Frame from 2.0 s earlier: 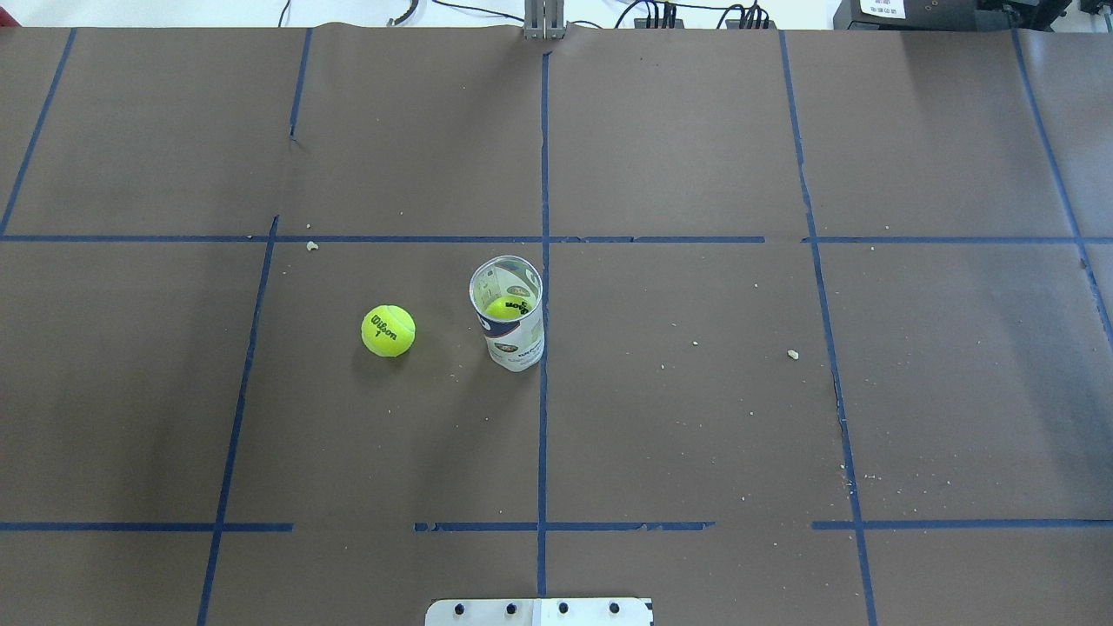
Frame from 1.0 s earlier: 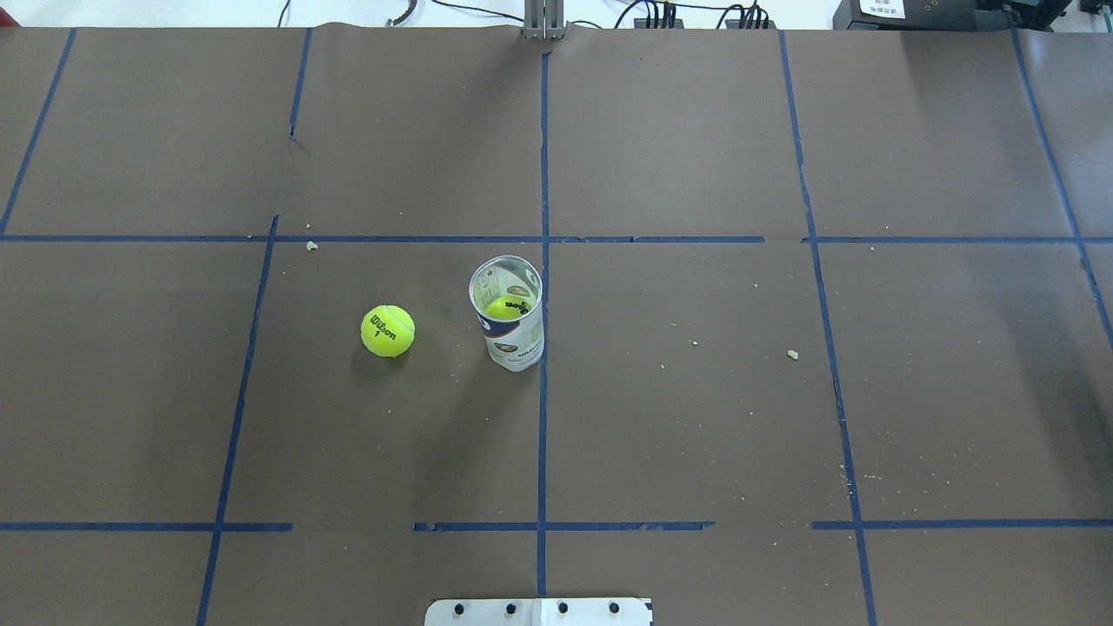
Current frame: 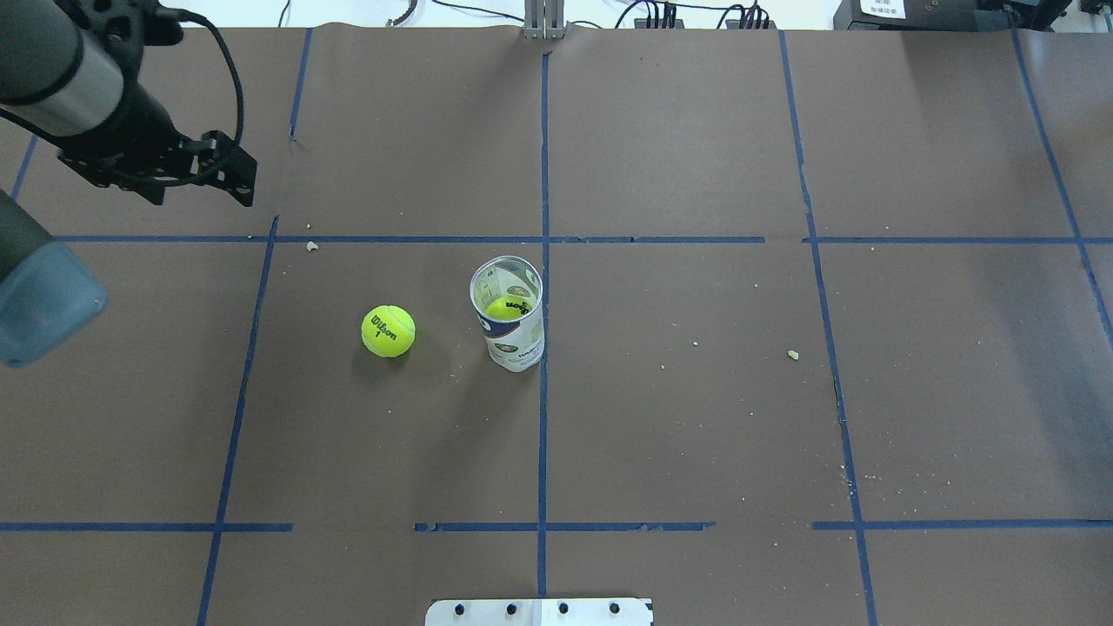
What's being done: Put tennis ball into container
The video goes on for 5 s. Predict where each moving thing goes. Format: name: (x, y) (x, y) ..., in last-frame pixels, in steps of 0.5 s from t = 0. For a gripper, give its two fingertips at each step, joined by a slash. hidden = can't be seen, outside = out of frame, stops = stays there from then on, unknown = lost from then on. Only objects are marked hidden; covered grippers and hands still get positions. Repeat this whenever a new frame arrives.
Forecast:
yellow tennis ball: (388, 330) (388, 330) (388, 330) (388, 330) (388, 330) (387, 327) (343, 279) (280, 220) (345, 203) (449, 231) (472, 240)
robot's left gripper: (167, 199)/(249, 202) (276, 269)/(347, 269) (329, 304)/(396, 303) (342, 321)/(406, 320) (349, 334)/(412, 333) (365, 337)/(410, 335) (331, 293)/(381, 291) (252, 227)/(317, 224) (315, 216)/(384, 209) (421, 243)/(485, 232) (462, 251)/(521, 241)

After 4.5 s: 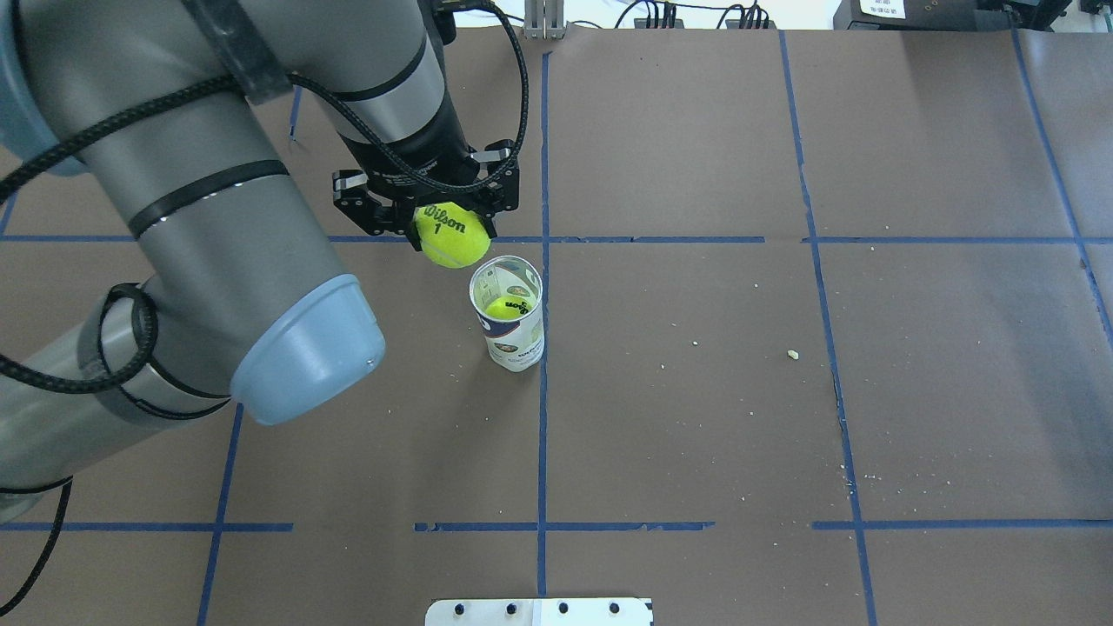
yellow tennis ball: (452, 231) (472, 241) (492, 250) (500, 271) (503, 296) stops
robot's left gripper: (423, 243)/(487, 233) (462, 251)/(522, 242) (471, 262)/(529, 253) (464, 269)/(536, 259) (456, 274)/(542, 262) (412, 275)/(500, 268) (231, 140)/(317, 150) outside/(2, 127) outside outside outside

